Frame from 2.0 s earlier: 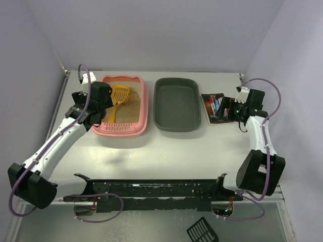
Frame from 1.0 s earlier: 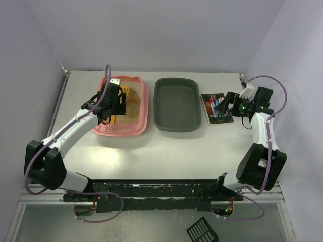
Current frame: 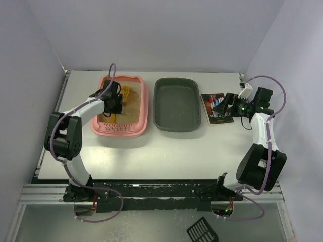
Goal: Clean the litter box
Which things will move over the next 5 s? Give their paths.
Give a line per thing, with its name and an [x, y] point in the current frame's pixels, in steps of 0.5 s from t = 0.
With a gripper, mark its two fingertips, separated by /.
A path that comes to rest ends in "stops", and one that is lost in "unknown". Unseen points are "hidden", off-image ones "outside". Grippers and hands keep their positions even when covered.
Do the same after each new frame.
yellow litter scoop: [118, 100] [118, 100] [118, 96] [125, 86] [139, 91] [144, 95] [144, 97] [144, 96] [146, 94] [153, 90] [160, 87]
left gripper: [110, 108]/[121, 108] [113, 109]/[119, 109] [113, 106]/[117, 106] [116, 101]/[120, 102] [124, 105]/[127, 107] [127, 110]/[130, 111] [128, 112]/[131, 113] [129, 111]/[132, 112] [130, 110]/[133, 111] [133, 108]/[136, 109] [136, 106]/[139, 107]
right gripper: [212, 109]/[223, 114] [212, 110]/[222, 114] [212, 110]/[222, 114] [211, 108]/[220, 112] [184, 89]/[195, 92] [164, 75]/[172, 77] [155, 78]/[162, 79] [152, 85]/[158, 85] [152, 88]/[157, 88] [160, 84]/[163, 84] [167, 79]/[170, 81]

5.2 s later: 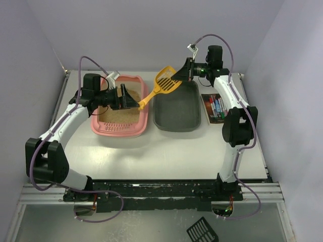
yellow litter scoop: [163, 85] [156, 89] [153, 92] [150, 90] [141, 85] [118, 86] [117, 100] [117, 101] stops
left gripper: [137, 105]/[140, 106] [142, 105]/[144, 106] [148, 109]/[151, 111] [145, 107]/[148, 108] [138, 101]/[141, 102] [119, 100]/[122, 100] [117, 111]/[120, 112] [117, 113]/[120, 113] stops
right gripper: [171, 78]/[173, 79] [164, 81]/[166, 83] [161, 83]/[164, 85] [161, 84]/[164, 85] [160, 83]/[166, 85] [156, 76]/[164, 78] [141, 84]/[148, 86] [138, 87]/[145, 88] [135, 89]/[144, 90] [133, 91]/[143, 91] [133, 92]/[143, 92]

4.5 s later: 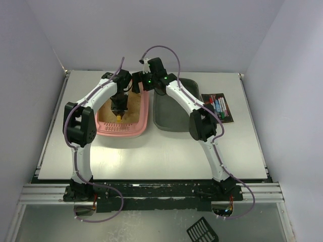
left gripper: [118, 115]/[121, 115] [116, 114]/[120, 114] [115, 113]/[119, 113] [114, 113]/[117, 113] [115, 113]/[119, 113] [117, 114]/[120, 114] [120, 114]/[123, 114] [122, 114]/[125, 114] stops

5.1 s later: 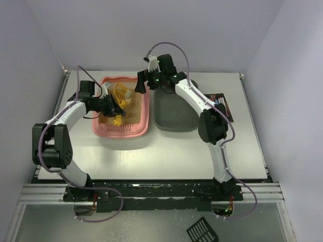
yellow litter scoop: [122, 100] [121, 98] [122, 97] [124, 94] [123, 95] [123, 97] [123, 95] [123, 89] [123, 87] [122, 91] [122, 96]
grey-green litter clump: [128, 94] [127, 93] [128, 92] [131, 89] [130, 90] [130, 92] [131, 89] [130, 84] [129, 84] [127, 87] [128, 93]
left gripper: [124, 115]/[127, 114] [126, 114]/[128, 113] [128, 112]/[130, 110] [129, 110]/[131, 108] [128, 112]/[130, 111] [128, 115]/[131, 113] [128, 112]/[131, 111] [128, 108]/[130, 106] [128, 106]/[130, 104] [128, 108]/[131, 106] [129, 111]/[131, 110]
right gripper: [135, 91]/[144, 93] [162, 100]/[171, 101] [181, 111]/[191, 111] [187, 119]/[197, 120] [189, 122]/[199, 125] [189, 125]/[200, 128] [189, 125]/[199, 128] [189, 124]/[199, 127] stops

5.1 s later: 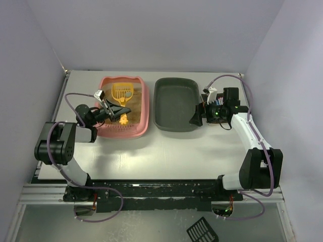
yellow litter scoop: [123, 97] [120, 88] [120, 94] [127, 96] [129, 92] [127, 79] [144, 92] [170, 95] [171, 104] [141, 81] [120, 77]
grey-green litter clump: [128, 94] [125, 84] [126, 88] [134, 91] [135, 86] [132, 74] [148, 88] hidden hidden hidden [193, 114]
left gripper: [129, 112]/[131, 110] [126, 106]/[128, 105] [127, 109]/[129, 107] [133, 112]/[135, 110] [134, 108]/[137, 107] [133, 97]/[135, 96] [145, 109]/[148, 108] [164, 110]/[168, 110] [170, 120]/[172, 121] [145, 99]/[147, 98] [124, 93]/[127, 92]
right gripper: [189, 122]/[200, 126] [188, 123]/[199, 126] [188, 123]/[199, 126] [189, 122]/[199, 125] [190, 121]/[201, 124] [193, 119]/[204, 122] [202, 128]/[212, 131] [206, 129]/[217, 133] [206, 128]/[217, 132] [206, 127]/[217, 131] [192, 112]/[203, 117]

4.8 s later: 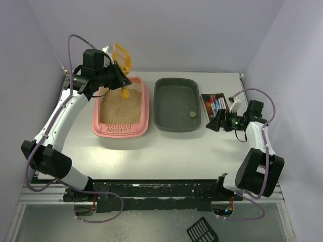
yellow litter scoop: [123, 67] [116, 89] [115, 99] [115, 100] [116, 98] [118, 96] [124, 98] [130, 100] [134, 101] [133, 100] [131, 99]
left gripper: [129, 85]/[132, 83] [117, 103]/[120, 103] [114, 112]/[117, 112] [114, 112]/[118, 112] [114, 110]/[118, 110] [117, 107]/[120, 107] [123, 109]/[126, 109] [129, 111]/[132, 111] [134, 112]/[137, 112] [135, 114]/[138, 113] [131, 113]/[134, 112]
right gripper: [205, 127]/[217, 131] [176, 97]/[187, 100] [151, 83]/[160, 86] [137, 87]/[146, 88] [135, 90]/[145, 91] stops

